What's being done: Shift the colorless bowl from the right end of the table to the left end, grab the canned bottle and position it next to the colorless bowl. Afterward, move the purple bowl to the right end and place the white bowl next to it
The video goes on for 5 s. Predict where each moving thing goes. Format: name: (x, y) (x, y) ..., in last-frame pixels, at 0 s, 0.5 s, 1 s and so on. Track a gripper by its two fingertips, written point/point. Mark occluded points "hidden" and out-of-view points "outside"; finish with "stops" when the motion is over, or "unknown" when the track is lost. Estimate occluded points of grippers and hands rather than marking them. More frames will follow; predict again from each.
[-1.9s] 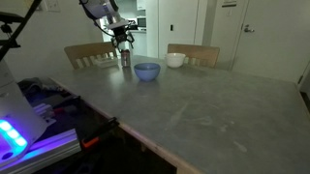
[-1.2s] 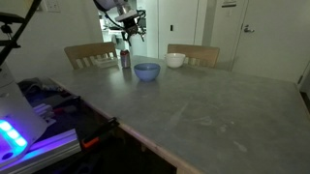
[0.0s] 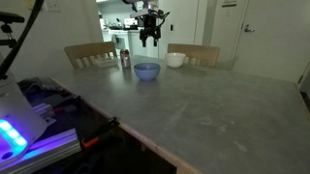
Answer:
purple-blue bowl: (147, 72) (147, 72) (147, 72) (147, 72) (147, 72) (143, 72) (140, 71) (147, 71) (165, 74) (186, 78) (209, 83)
gripper: (155, 47)/(145, 47) (159, 50)/(148, 50) (162, 57)/(149, 55) (163, 64)/(150, 61) (163, 68)/(151, 66) (157, 72)/(152, 71) (148, 71)/(147, 71) (156, 71)/(155, 71) (175, 72)/(175, 71) (196, 80)/(196, 80) (214, 86)/(214, 86)

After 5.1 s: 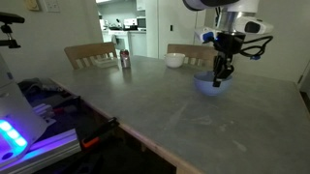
purple-blue bowl: (213, 83) (243, 94) (273, 105) (266, 92) (261, 92) (262, 97) stops
gripper: (216, 86)/(216, 86) (241, 94)/(241, 93) (261, 111)/(261, 111) (250, 98)/(250, 97) (247, 97)/(248, 97) (253, 102)/(253, 101) (254, 102)/(255, 101) (255, 100)/(255, 94) (251, 79)/(244, 73) (229, 66)/(223, 63) (212, 61)/(206, 58)

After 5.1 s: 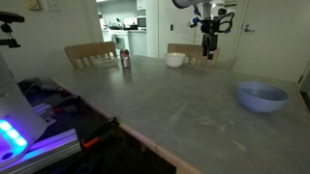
white bowl: (175, 60) (175, 60) (175, 60) (175, 60) (175, 60) (175, 60) (175, 60) (175, 60) (180, 62) (194, 64) (202, 66)
gripper: (210, 59)/(205, 56) (196, 51)/(191, 48) (182, 50)/(177, 47) (175, 51)/(170, 49) (175, 57)/(170, 53) (176, 62)/(172, 59) (176, 61)/(174, 60) (178, 60)/(178, 60) (183, 61)/(183, 61) (200, 63)/(199, 63) (214, 60)/(213, 60)

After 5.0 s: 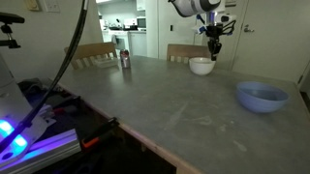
white bowl: (202, 66) (202, 66) (202, 66) (202, 66) (202, 66) (202, 66) (202, 66) (202, 67) (205, 68) (215, 69) (229, 72)
gripper: (214, 60)/(213, 60) (232, 63)/(231, 63) (229, 71)/(228, 69) (216, 62)/(212, 56) (206, 64)/(201, 56) (203, 71)/(199, 64) (200, 73)/(199, 70) (201, 72)/(201, 71) (208, 74)/(207, 73) (219, 75)/(218, 74) (234, 75)/(234, 74)

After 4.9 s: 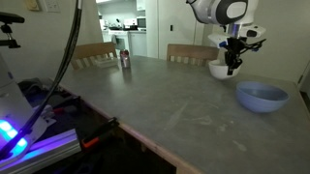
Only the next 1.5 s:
purple-blue bowl: (262, 97) (262, 97) (267, 101) (267, 101)
white bowl: (224, 70) (241, 77) (249, 82) (249, 82)
gripper: (230, 75)/(229, 74) (246, 82)/(246, 81) (252, 89)/(251, 88) (252, 88)/(250, 85)

